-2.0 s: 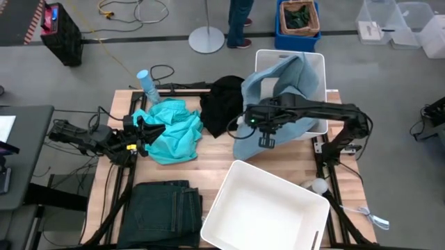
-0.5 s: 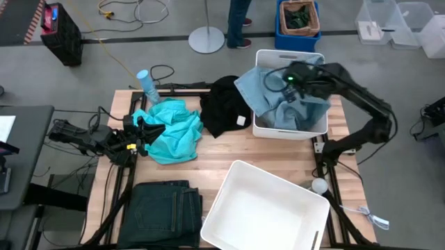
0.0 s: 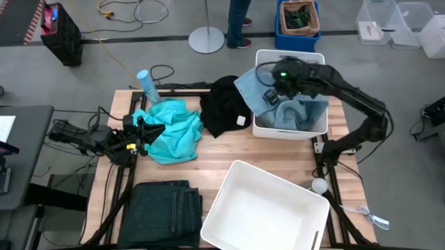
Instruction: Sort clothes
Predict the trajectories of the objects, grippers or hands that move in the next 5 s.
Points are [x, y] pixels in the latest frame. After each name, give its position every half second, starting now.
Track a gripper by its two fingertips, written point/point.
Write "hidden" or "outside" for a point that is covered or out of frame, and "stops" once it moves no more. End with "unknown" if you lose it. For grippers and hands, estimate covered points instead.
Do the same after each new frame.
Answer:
turquoise garment: [168, 131] [168, 131] [168, 131] [168, 131] [168, 131] [168, 131] [168, 131] [168, 131] [179, 126] [184, 115] [191, 123]
robot's left gripper: [165, 125]/[166, 127] [166, 125]/[166, 127] [166, 125]/[166, 127] [167, 125]/[167, 127] [182, 128]/[184, 130] [173, 130]/[182, 138] [169, 135]/[178, 143] [176, 141]/[178, 144] [186, 129]/[186, 130] [183, 98]/[183, 98] [182, 122]/[181, 123]
robot's right gripper: [275, 83]/[277, 82] [277, 98]/[277, 98] [279, 105]/[279, 105] [271, 82]/[271, 81] [278, 61]/[281, 56] [266, 75]/[268, 69] [253, 86]/[255, 80] [252, 90]/[253, 84] [252, 87]/[254, 82] [253, 82]/[255, 76] [257, 61]/[259, 56]

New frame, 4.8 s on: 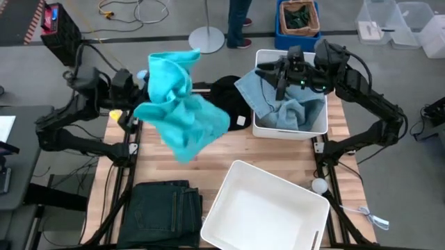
turquoise garment: [181, 108] [207, 147] [248, 170] [250, 185] [256, 191] [269, 199] [270, 213] stops
robot's left gripper: [173, 102]/[172, 103] [208, 132]/[207, 133] [247, 163]/[246, 163] [253, 180]/[253, 181] [263, 186]/[263, 186] [268, 183]/[263, 185] [263, 165]/[254, 169] [223, 105]/[222, 115] [188, 83]/[190, 92] [216, 127]/[215, 136] [246, 187]/[242, 195]
robot's right gripper: [254, 73]/[257, 67] [260, 53]/[263, 49] [260, 55]/[264, 50] [260, 56]/[264, 51] [260, 56]/[264, 51] [260, 56]/[264, 51] [260, 58]/[263, 53] [260, 58]/[264, 53] [259, 63]/[262, 58] stops

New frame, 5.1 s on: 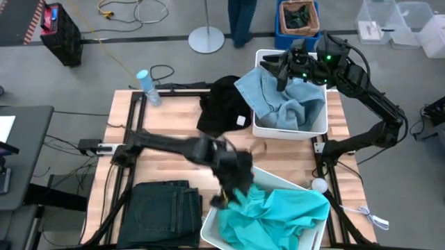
turquoise garment: [270, 216] [270, 216] [270, 216] [269, 213] [267, 191] [258, 131] [246, 86] [247, 66] [259, 87] [257, 94] [256, 95]
robot's left gripper: [245, 198]/[240, 206] [261, 199]/[259, 211] [247, 204]/[248, 211] [250, 203]/[250, 203] [258, 150]/[258, 150] [251, 62]/[251, 62] [229, 6]/[229, 6] [247, 10]/[247, 10] [272, 44]/[272, 44] [276, 75]/[277, 75] [272, 75]/[277, 80]
robot's right gripper: [259, 63]/[262, 59] [256, 71]/[259, 66] [253, 84]/[254, 78] [254, 80]/[255, 74] [268, 76]/[269, 69] [272, 81]/[272, 74] [273, 93]/[272, 85] [266, 102]/[264, 93] stops

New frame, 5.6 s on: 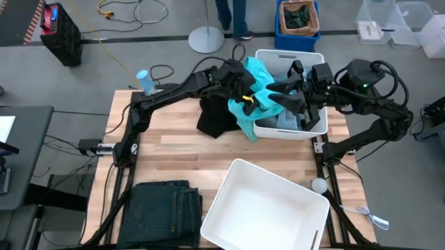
turquoise garment: [255, 97] [255, 97] [255, 97] [255, 97] [256, 96] [269, 91] [270, 92] [272, 95] [273, 96] [273, 95] [289, 75]
robot's left gripper: [257, 96]/[263, 103] [260, 97]/[265, 104] [260, 97]/[265, 105] [262, 98]/[266, 106] [255, 93]/[258, 102] [234, 81]/[239, 92] [228, 88]/[234, 98] [220, 80]/[226, 91] [209, 73]/[215, 84] [196, 73]/[202, 84] [198, 79]/[204, 90]
robot's right gripper: [269, 98]/[267, 89] [263, 89]/[265, 82] [274, 101]/[278, 94] [267, 104]/[273, 95] [275, 93]/[275, 93] [323, 66]/[323, 66] [306, 70]/[310, 69] [266, 94]/[273, 84] [256, 107]/[263, 98] [259, 105]/[259, 104] [311, 57]/[311, 57]

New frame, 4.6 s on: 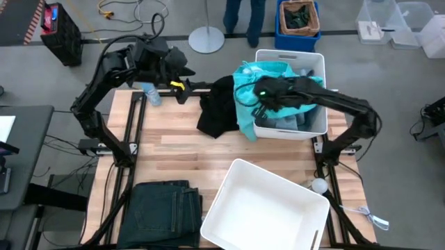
turquoise garment: [273, 95] [293, 69] [298, 83] [296, 85] stops
black garment: [225, 107] [225, 107] [225, 107] [225, 107] [225, 107] [225, 107] [225, 107] [225, 107] [225, 107] [210, 117] [194, 126]
robot's left gripper: [195, 75]/[201, 85] [199, 81]/[206, 91] [205, 85]/[212, 95] [203, 83]/[209, 92] [199, 76]/[206, 84] [204, 88]/[211, 94] [212, 104]/[220, 108] [214, 106]/[221, 110] [218, 110]/[219, 110] [217, 88]/[217, 88] [192, 74]/[192, 74]
robot's right gripper: [261, 100]/[262, 99] [323, 53]/[323, 53] [308, 68]/[310, 67] [295, 74]/[309, 67] [276, 83]/[285, 72] [242, 116]/[249, 102] [236, 117]/[243, 105] [235, 116]/[243, 104] [235, 116]/[243, 104] [235, 116]/[243, 103] [238, 107]/[245, 92]

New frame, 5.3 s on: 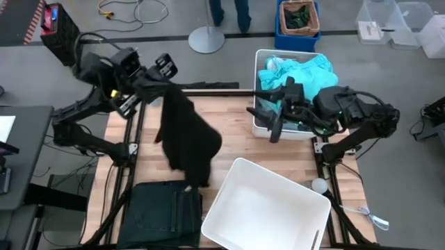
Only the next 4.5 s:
black garment: [185, 132] [198, 149] [212, 166] [219, 178] [219, 180] stops
robot's left gripper: [170, 84]/[170, 84] [156, 99]/[156, 99] [240, 144]/[240, 144] [266, 205]/[266, 205] [262, 221]/[261, 222] [262, 199]/[256, 210] [244, 179]/[241, 191] [198, 150]/[198, 162] [194, 166]/[194, 180] [192, 170]/[194, 181]
robot's right gripper: [246, 108]/[252, 93] [240, 124]/[245, 107] [276, 91]/[279, 75] [276, 92]/[280, 76] [275, 92]/[279, 76] [276, 97]/[279, 81] [275, 95]/[279, 79] [275, 95]/[279, 79] [277, 103]/[279, 85] [277, 103]/[279, 85]

